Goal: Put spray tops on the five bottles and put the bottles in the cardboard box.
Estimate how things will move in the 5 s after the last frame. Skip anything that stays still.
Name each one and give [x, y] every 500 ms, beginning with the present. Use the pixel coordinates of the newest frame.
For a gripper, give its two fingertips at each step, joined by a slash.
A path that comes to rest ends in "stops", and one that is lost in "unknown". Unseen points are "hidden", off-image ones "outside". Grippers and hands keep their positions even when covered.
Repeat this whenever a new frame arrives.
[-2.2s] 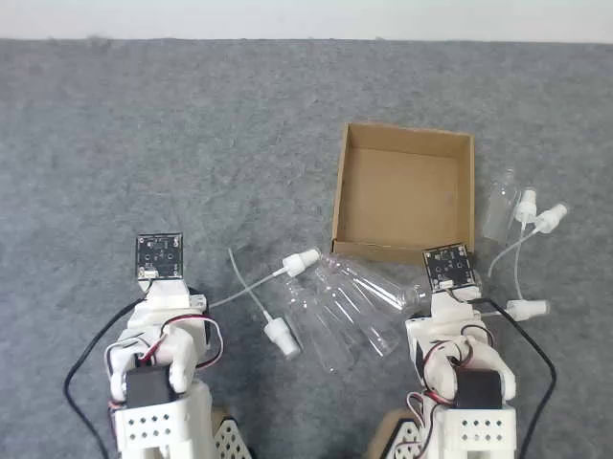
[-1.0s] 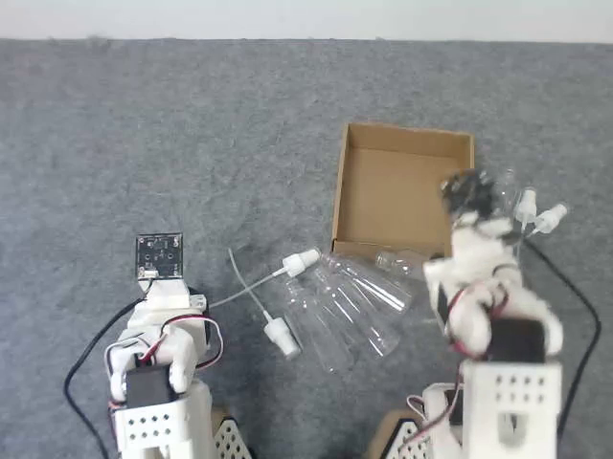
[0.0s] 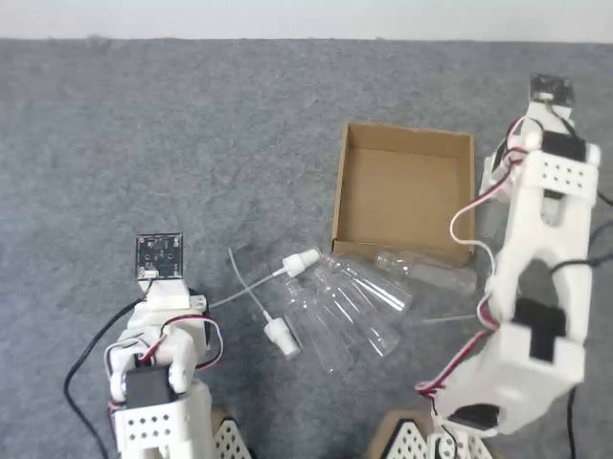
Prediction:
clear plastic bottle: [319, 327] [319, 327] [319, 327] [319, 327] [318, 327] [314, 330] [310, 332] [300, 339] stops
clear plastic bottle: [357, 313] [357, 313] [357, 313] [357, 313] [356, 313] [353, 315] [349, 317] [341, 321] stops
clear plastic bottle: [427, 272] [427, 272] [427, 272] [427, 272] [427, 272] [424, 275] [420, 277] stops
white spray top with tube: [266, 315] [266, 315] [266, 315] [266, 315] [266, 315] [264, 316] [262, 317] [240, 323] stops
right gripper: [504, 195]/[532, 199] [498, 205]/[527, 210] [501, 206]/[521, 208] [492, 195]/[511, 196] [430, 204]/[449, 198] [413, 233]/[432, 225] [396, 263]/[416, 252] [422, 220]/[443, 211] [455, 203]/[480, 199] [456, 209]/[483, 205] [463, 193]/[490, 191]

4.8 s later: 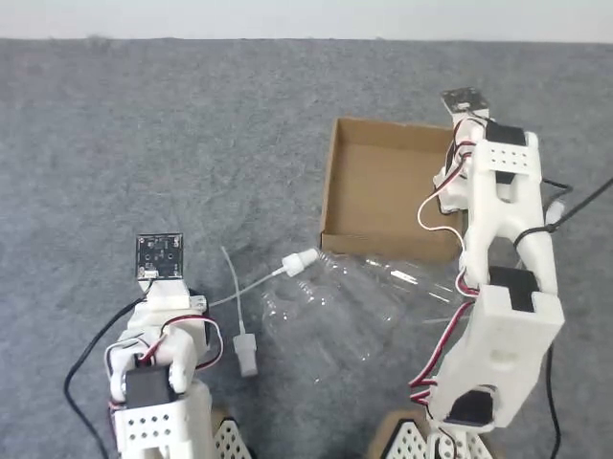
clear plastic bottle: hidden hidden [504, 208] hidden hidden hidden hidden hidden [581, 287] stops
right gripper: [455, 202]/[482, 199] [476, 181]/[503, 179] [514, 208]/[547, 208] [486, 219]/[524, 215] [501, 224]/[531, 220] [570, 243]/[597, 238] [579, 267]/[607, 262] [564, 265]/[594, 261] [535, 218]/[567, 220] [517, 204]/[548, 208] [514, 203]/[539, 207]

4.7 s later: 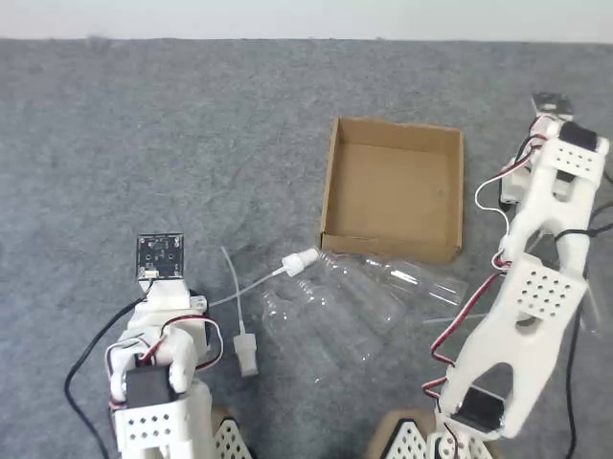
white spray top with tube: hidden hidden hidden [319, 207] [308, 218] [291, 237] [274, 256] [270, 260] stops
right gripper: [512, 207]/[543, 210] [514, 201]/[536, 204] [485, 175]/[503, 175] [373, 174]/[390, 169] [309, 186]/[328, 177] [306, 189]/[330, 177] [303, 192]/[331, 178] [364, 197]/[392, 189] [440, 203]/[469, 203] [516, 209]/[545, 217] [535, 211]/[552, 217]

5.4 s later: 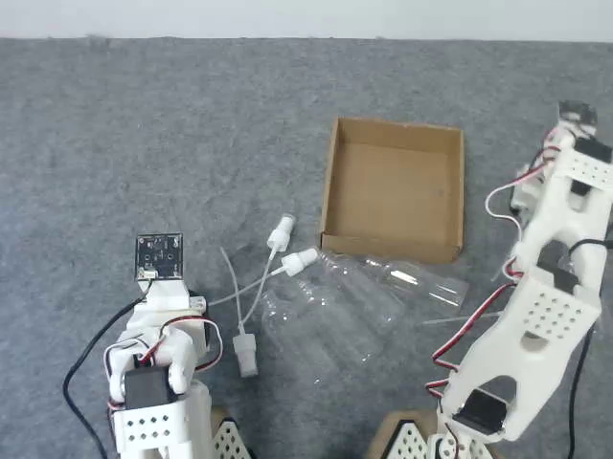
white spray top with tube: [528, 229] [450, 199] [322, 206] [263, 234] [245, 232] stops
white spray top with tube: [500, 313] [500, 313] [500, 313] [500, 313] [500, 313] [500, 313] [500, 313] [500, 313] [502, 314] [511, 318] [501, 290]
right gripper: [531, 206]/[548, 211] [457, 160]/[474, 162] [327, 178]/[344, 180] [264, 206]/[282, 209] [256, 206]/[286, 208] [392, 170]/[420, 165] [509, 268]/[535, 265] [526, 297]/[548, 313] [524, 298]/[542, 320] [532, 302]/[544, 320] [513, 267]/[526, 279]

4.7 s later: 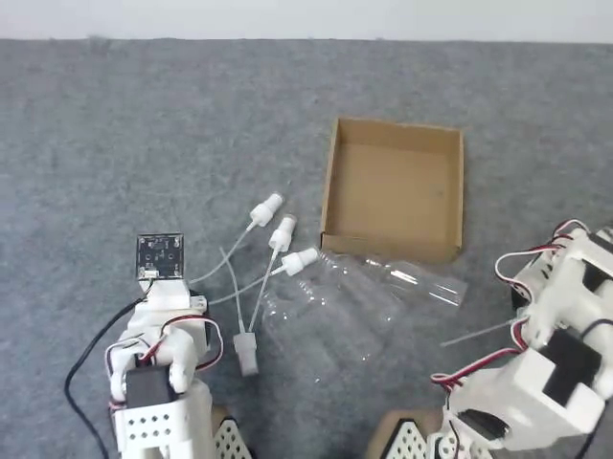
white spray top with tube: [515, 320] [491, 270] [380, 205] [284, 239] [287, 249] stops
right gripper: [534, 304]/[545, 319] [498, 242]/[513, 251] [385, 173]/[402, 180] [284, 205]/[302, 211] [290, 217]/[317, 229] [291, 180]/[320, 188] [371, 154]/[400, 151] [506, 206]/[536, 197] [569, 266]/[601, 254] [556, 280]/[593, 270] [551, 285]/[591, 272]

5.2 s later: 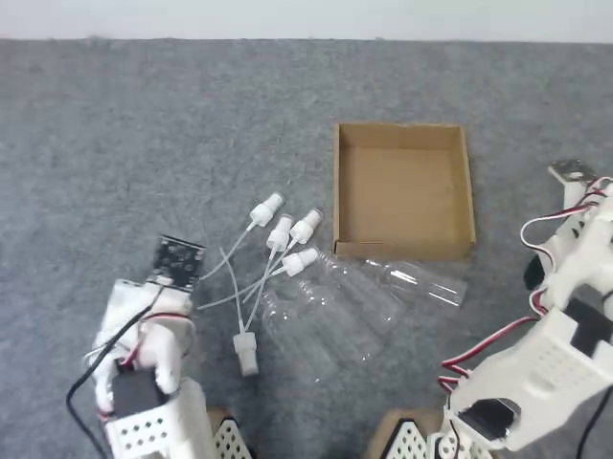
left gripper: [167, 295]/[176, 297] [163, 254]/[172, 260] [216, 194]/[243, 208] [248, 201]/[275, 217] [252, 201]/[267, 210] [205, 190]/[221, 198] [203, 247]/[219, 254] [205, 250]/[221, 257] [205, 250]/[221, 257] [205, 250]/[221, 257] [199, 219]/[215, 226]
right gripper: [549, 287]/[590, 273] [553, 288]/[594, 274] [555, 289]/[596, 275] [555, 289]/[596, 275] [555, 289]/[596, 275] [559, 291]/[600, 277] [561, 287]/[596, 275] [554, 284]/[584, 273] [556, 290]/[586, 277] [553, 289]/[583, 276] [520, 237]/[550, 224]

